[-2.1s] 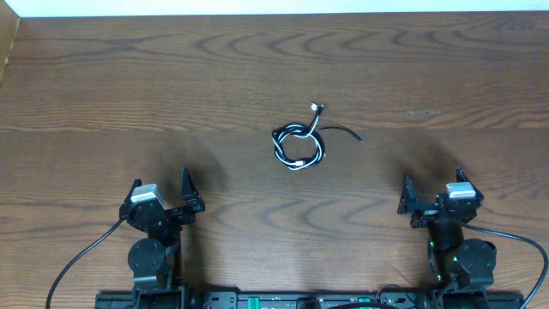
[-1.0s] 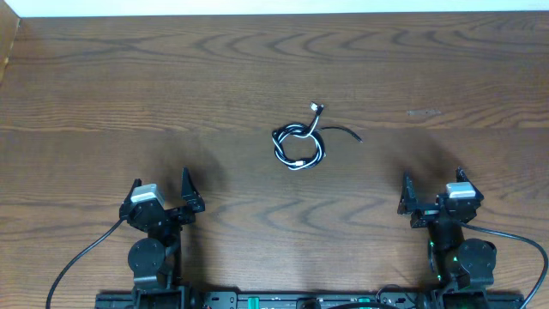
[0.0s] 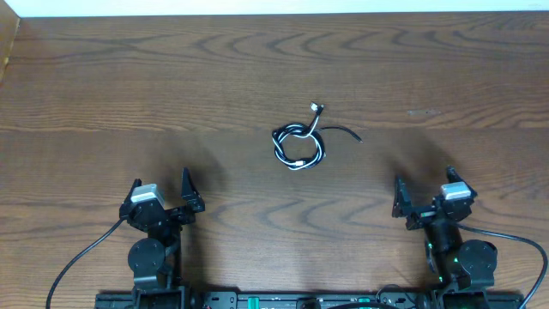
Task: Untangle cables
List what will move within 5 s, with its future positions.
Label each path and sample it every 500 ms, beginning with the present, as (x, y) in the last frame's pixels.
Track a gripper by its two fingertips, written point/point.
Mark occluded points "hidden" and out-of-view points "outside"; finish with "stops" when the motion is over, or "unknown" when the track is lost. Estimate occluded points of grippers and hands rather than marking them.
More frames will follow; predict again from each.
black cable: (303, 142) (303, 142) (303, 142) (303, 142) (303, 142) (303, 142) (303, 142) (303, 140) (303, 137) (302, 129) (299, 103)
white cable: (299, 142) (299, 142) (299, 142) (299, 142) (299, 142) (299, 142) (299, 142) (299, 141) (299, 140) (298, 135) (294, 117)
robot's left gripper: (142, 181)/(186, 171) (149, 169)/(194, 163) (182, 140)/(223, 138) (249, 112)/(288, 118) (266, 98)/(303, 104) (270, 128)/(302, 123) (265, 134)/(282, 130) (271, 131)/(280, 129) (275, 137)/(276, 136) (278, 110)/(280, 110) (294, 91)/(295, 91)
robot's right gripper: (396, 177)/(442, 168) (391, 177)/(437, 164) (383, 155)/(426, 139) (381, 109)/(415, 99) (379, 93)/(410, 83) (382, 96)/(407, 91) (364, 101)/(391, 95) (361, 101)/(390, 95) (361, 102)/(390, 95) (360, 103)/(389, 97) (338, 101)/(363, 97)

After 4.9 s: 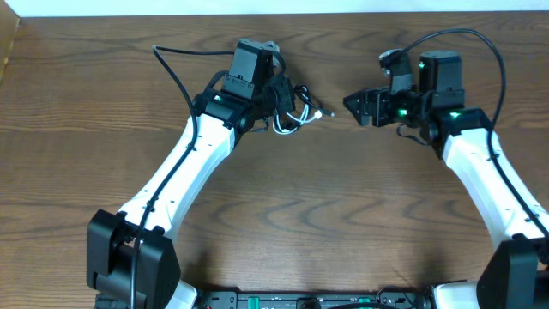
black cable: (298, 103) (303, 105) (305, 104) (309, 99) (320, 100) (308, 112) (293, 125) (293, 126) (289, 127) (276, 130) (274, 130)
white cable: (293, 118) (300, 116) (298, 118) (299, 114) (311, 112) (302, 123) (293, 137) (292, 138) (289, 139) (277, 142) (274, 142)
robot's left gripper: (290, 93)/(292, 92) (301, 93)/(302, 92) (302, 90)/(303, 89) (307, 82)/(308, 81) (330, 69)/(331, 69) (320, 42)/(321, 43) (267, 80)/(284, 77) (246, 113)/(264, 113) (256, 134)/(272, 134) (237, 139)/(255, 138) (227, 129)/(247, 129)
robot's right gripper: (343, 100)/(369, 95) (323, 105)/(345, 103) (316, 105)/(339, 110) (311, 114)/(335, 122) stops

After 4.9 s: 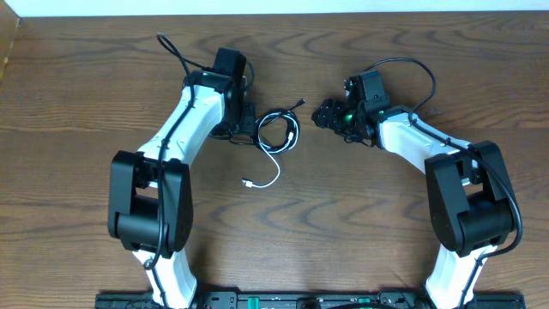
black cable: (274, 130) (274, 130) (275, 130) (283, 127) (290, 125) (293, 123) (293, 118) (295, 109) (298, 100) (279, 106) (268, 115)
white cable: (274, 142) (274, 142) (276, 141) (282, 140) (288, 139) (290, 139) (287, 136) (295, 129) (303, 122) (280, 128) (271, 132)
robot's left gripper: (230, 129)/(250, 129) (220, 139)/(241, 139) (228, 145)/(241, 145) (239, 134)/(241, 134) (269, 112)/(270, 112) (288, 110)/(289, 110) (307, 99)/(308, 99) (308, 62)/(309, 61) (297, 22)/(297, 22) (270, 67)/(270, 66) (263, 109)/(265, 108)
robot's right gripper: (314, 116)/(335, 126) (312, 116)/(334, 125) (312, 117)/(334, 125) (298, 117)/(320, 122) (288, 125)/(312, 128) (285, 128)/(309, 131) (285, 128)/(310, 130) (291, 124)/(315, 129) (293, 120)/(315, 127) (297, 128)/(313, 132) (316, 122)/(334, 126)

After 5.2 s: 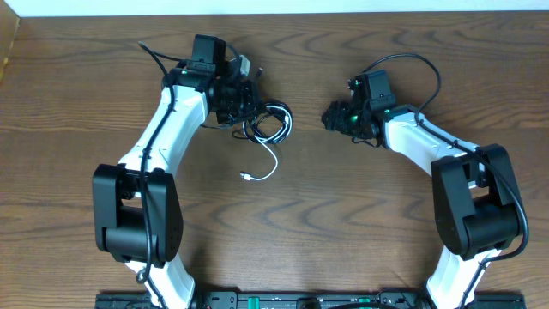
black cable: (265, 118) (257, 115) (256, 115) (256, 115) (256, 115) (256, 115) (254, 104) (254, 87) (256, 81) stops
white cable: (269, 133) (269, 133) (269, 133) (269, 133) (269, 133) (269, 133) (270, 119) (268, 102) (269, 94) (269, 94) hidden
robot's left gripper: (262, 110)/(266, 109) (227, 125)/(243, 121) (248, 147)/(266, 143) (258, 147)/(276, 142) (262, 161)/(279, 156) (277, 160)/(278, 160) (263, 86)/(264, 85) (266, 53)/(267, 52) (202, 94)/(229, 68) (212, 82)/(249, 68) (268, 88)/(302, 91)

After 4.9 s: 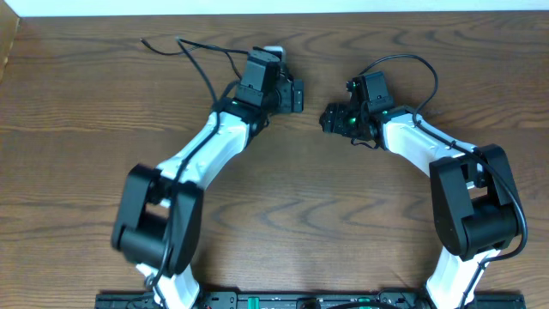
black cable: (256, 81) (256, 81) (256, 81) (260, 82) (267, 85) (271, 90) (270, 99) (263, 106) (264, 108) (263, 115) (260, 122)
white cable: hidden hidden hidden hidden (266, 106) (269, 112) (270, 121) (267, 125) (268, 127) (273, 129) (271, 134)
robot's left gripper: (266, 86)/(301, 89) (272, 91)/(298, 97) (276, 94)/(289, 100) (280, 105)/(282, 105) (288, 84)/(289, 84) (299, 89)/(300, 88) (295, 101)/(297, 101) (291, 107)/(293, 107) (294, 108)/(295, 108) (295, 101)/(297, 101) (288, 92)/(289, 91)
robot's right gripper: (321, 120)/(344, 126) (321, 120)/(345, 126) (319, 121)/(343, 126) (320, 121)/(342, 126) (315, 93)/(326, 93) (319, 85)/(323, 84) (303, 89)/(310, 96) (303, 101)/(313, 109) (298, 108)/(308, 114) (306, 122)/(306, 122) (317, 124)/(317, 124)

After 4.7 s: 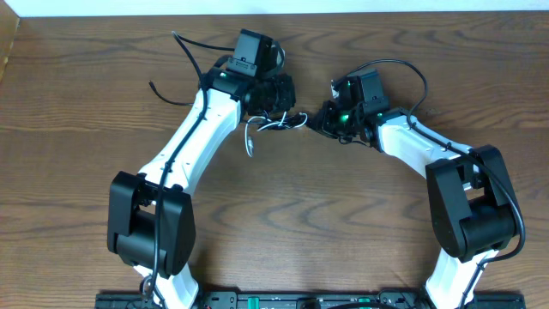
black cable: (260, 114) (260, 126) (259, 138) (259, 139) (259, 139) (261, 137) (262, 134) stops
white cable: (273, 124) (270, 139) (268, 153) (268, 155) (268, 155) (269, 154) (272, 151) stops
robot's left gripper: (291, 99)/(293, 99) (286, 100)/(287, 100) (259, 136)/(274, 136) (276, 144)/(292, 146) (281, 139)/(295, 135) (270, 132)/(284, 128) (281, 128)/(282, 128) (277, 95)/(279, 95) (254, 113)/(264, 111) (258, 123)/(269, 123) (257, 129)/(264, 130)
robot's right gripper: (308, 123)/(308, 123) (325, 121)/(325, 121) (324, 122)/(336, 127) (325, 122)/(340, 128) (325, 123)/(340, 129) (325, 123)/(340, 129) (324, 122)/(338, 127) (309, 110)/(322, 111) (318, 114)/(333, 116) stops

